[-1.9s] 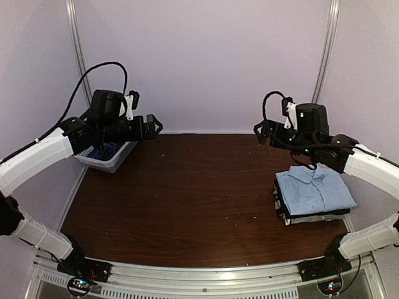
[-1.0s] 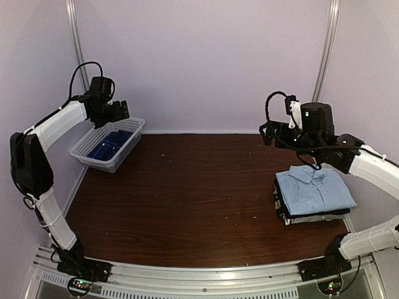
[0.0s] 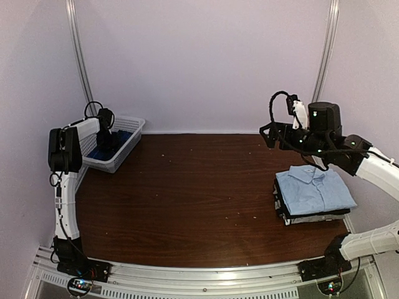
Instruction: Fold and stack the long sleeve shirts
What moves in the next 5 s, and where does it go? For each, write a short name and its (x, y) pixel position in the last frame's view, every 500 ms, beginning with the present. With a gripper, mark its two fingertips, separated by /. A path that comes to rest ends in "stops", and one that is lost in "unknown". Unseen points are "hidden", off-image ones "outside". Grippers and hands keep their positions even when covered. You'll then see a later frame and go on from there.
blue plaid long sleeve shirt: (110, 145) (109, 145) (113, 121) (159, 119) (202, 152) (208, 200) (208, 201) (208, 201) (207, 199) (206, 197) (203, 163)
robot's left gripper: (110, 151)/(115, 149) (109, 137)/(109, 137) (104, 90)/(104, 90) (150, 65)/(151, 65) (186, 64)/(187, 64) (185, 136)/(199, 134) (160, 157)/(175, 154) (171, 195)/(185, 193) (176, 195)/(184, 194) (176, 186)/(176, 186) (144, 124)/(144, 124)
robot's right gripper: (261, 130)/(283, 132) (261, 129)/(284, 131) (258, 131)/(281, 132) (257, 128)/(279, 130) (258, 124)/(280, 126) (248, 140)/(270, 140) (236, 173)/(257, 170) (229, 184)/(244, 185) (224, 178)/(235, 179) (235, 176)/(235, 176) (262, 127)/(262, 127)

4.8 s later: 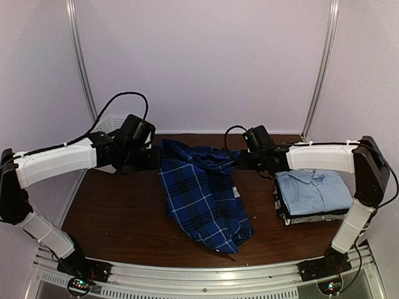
blue plaid long sleeve shirt: (204, 192) (201, 128) (197, 104) (196, 160) (203, 213) (203, 213) (203, 213) (203, 213) (203, 213) stops
robot's left gripper: (160, 161)/(160, 161) (119, 78)/(119, 78) (79, 23)/(79, 23) (121, 120)/(123, 120) (134, 137)/(146, 134) (136, 187)/(147, 185) (118, 211)/(128, 208) (117, 225)/(127, 222) (124, 226)/(124, 226) (134, 180)/(134, 179) (154, 159)/(155, 159)
robot's right gripper: (246, 159)/(246, 159) (284, 86)/(284, 86) (323, 28)/(323, 28) (258, 114)/(268, 114) (245, 144)/(261, 144) (210, 179)/(224, 177) (210, 185)/(223, 183) (213, 180)/(226, 178) (211, 179)/(225, 176) (203, 160)/(220, 157) (175, 172)/(194, 163)

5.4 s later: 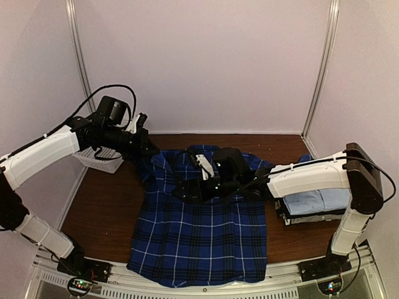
blue plaid long sleeve shirt: (206, 213) (206, 213) (206, 213) (206, 212) (208, 212) (211, 204) (210, 198) (209, 197) (209, 195) (209, 192) (211, 190)
robot's left gripper: (159, 152)/(159, 152) (159, 149)/(160, 149) (164, 151)/(165, 151) (165, 155)/(172, 151) (167, 185)/(174, 182) (168, 185)/(174, 183) (166, 171)/(172, 169) (143, 193)/(150, 192) (134, 225)/(142, 224) (135, 236)/(142, 235) (131, 243)/(138, 243)
robot's right gripper: (172, 193)/(190, 189) (165, 192)/(181, 193) (166, 172)/(169, 172) (208, 167)/(208, 167) (223, 175)/(223, 175) (223, 167)/(223, 167) (226, 161)/(226, 161) (224, 152)/(224, 152) (220, 141)/(220, 141) (220, 122)/(220, 122) (221, 109)/(221, 109)

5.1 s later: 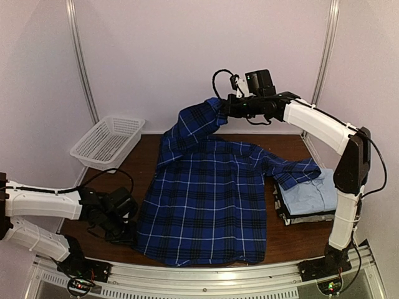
blue plaid long sleeve shirt: (211, 190) (213, 189) (226, 185) (228, 187) (228, 191) (226, 197) (225, 199) stops
robot's left gripper: (132, 243)/(136, 243) (145, 234)/(145, 234) (174, 231)/(174, 231) (189, 241)/(189, 241) (191, 245)/(191, 245) (193, 234)/(203, 240) (172, 199)/(182, 198) (166, 204)/(177, 204) (158, 201)/(169, 199) (157, 203)/(168, 202) (159, 206)/(169, 205)
robot's right gripper: (221, 109)/(221, 109) (226, 107)/(226, 107) (263, 102)/(263, 102) (272, 112)/(272, 112) (277, 119)/(277, 119) (260, 149)/(260, 149) (219, 178)/(219, 178) (194, 207)/(195, 207) (190, 212)/(191, 212) (188, 221)/(193, 219) (185, 212)/(196, 206)

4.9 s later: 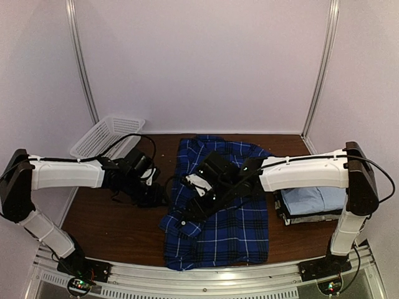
robot's left gripper: (157, 205)/(168, 204) (158, 215)/(169, 214) (161, 226)/(170, 226) (166, 227)/(168, 227) (168, 223)/(170, 223) (168, 225)/(169, 225) (173, 226)/(173, 226) (172, 231)/(177, 231) (160, 217)/(169, 216) (160, 224)/(169, 223) (162, 217)/(171, 216)
robot's right gripper: (185, 219)/(197, 212) (198, 193)/(210, 190) (191, 229)/(203, 222) (186, 240)/(197, 232) (186, 239)/(196, 232) (192, 237)/(194, 236) (200, 232)/(200, 232) (200, 242)/(204, 238) (203, 188)/(211, 185) (199, 155)/(201, 155) (200, 157)/(201, 157)

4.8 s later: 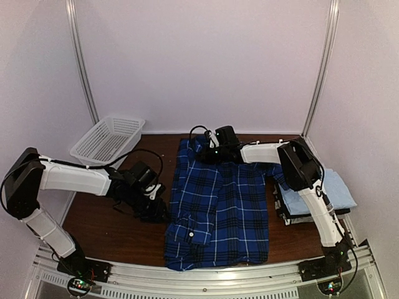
blue plaid long sleeve shirt: (225, 199) (225, 196) (221, 199) (214, 203) (209, 205) (209, 205) (209, 205) (209, 201) (209, 197) (209, 197) (205, 198)
robot's left gripper: (161, 221)/(170, 220) (160, 222)/(169, 221) (164, 228)/(170, 227) (155, 236)/(155, 235) (141, 234)/(145, 234) (162, 190)/(167, 189) (184, 180)/(189, 180) (186, 176)/(191, 175) (187, 172)/(192, 171) (187, 172)/(192, 171) (182, 156)/(187, 155)
robot's right gripper: (196, 157)/(197, 157) (204, 152)/(205, 153) (203, 152)/(204, 152) (198, 153)/(199, 154) (187, 152)/(189, 155) (188, 132)/(199, 139) (228, 139)/(247, 144) (287, 149)/(307, 157) (302, 161)/(319, 171) (304, 166)/(309, 169) (272, 150)/(272, 150)

